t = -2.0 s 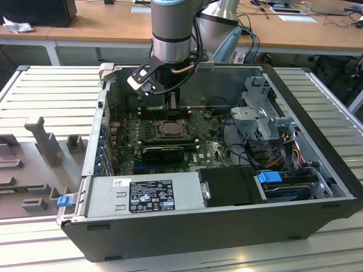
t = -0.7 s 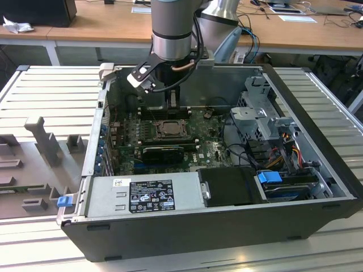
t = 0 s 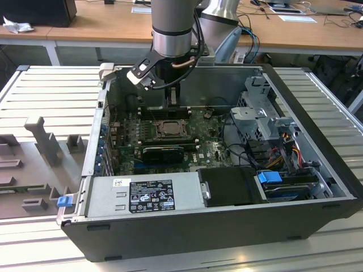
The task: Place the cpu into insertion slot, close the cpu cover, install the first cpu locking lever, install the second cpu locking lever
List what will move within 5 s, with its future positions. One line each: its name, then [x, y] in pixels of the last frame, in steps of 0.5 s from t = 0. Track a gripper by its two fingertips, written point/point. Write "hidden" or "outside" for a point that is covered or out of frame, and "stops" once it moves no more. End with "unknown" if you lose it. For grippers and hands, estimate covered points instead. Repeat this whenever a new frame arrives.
gripper: [172, 117]/[172, 116] [172, 114]/[172, 114] [172, 112]/[172, 112] [172, 109]/[172, 109] stops

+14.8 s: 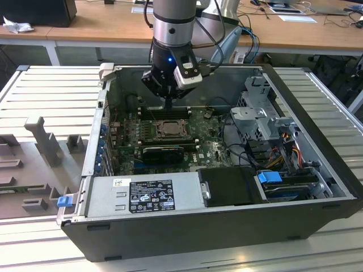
gripper: [169, 109]/[168, 109] [169, 109]/[169, 109] [167, 110]/[166, 110] [156, 111]/[156, 111] [148, 113]/[147, 113] [142, 112]/[142, 112] [142, 110]/[141, 110] [142, 108]/[142, 108] [143, 108]/[143, 108] [145, 108]/[145, 108] [148, 108]/[148, 108]

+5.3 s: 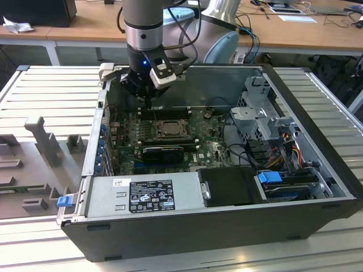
metal cpu locking lever: [154, 113] [155, 113] [155, 113] [156, 113] [156, 113] [157, 113] [158, 113] [163, 114] [168, 116] stops
gripper: [149, 108]/[149, 108] [151, 108]/[150, 108] [152, 108]/[151, 108] [152, 108]/[152, 108] [153, 108]/[153, 108] [154, 108]/[153, 108] [154, 108]/[154, 108] [155, 108]/[155, 108] [156, 108]/[155, 108] stops

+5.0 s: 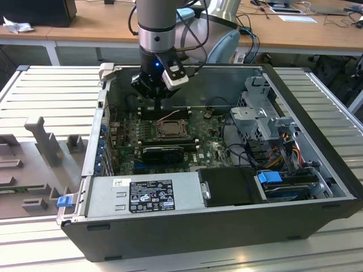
gripper: [158, 109]/[158, 109] [158, 108]/[158, 108] [161, 110]/[161, 110] [164, 111]/[163, 111] [170, 112]/[170, 112] [173, 113]/[172, 113] [173, 113]/[173, 113] [173, 113]/[173, 113] stops

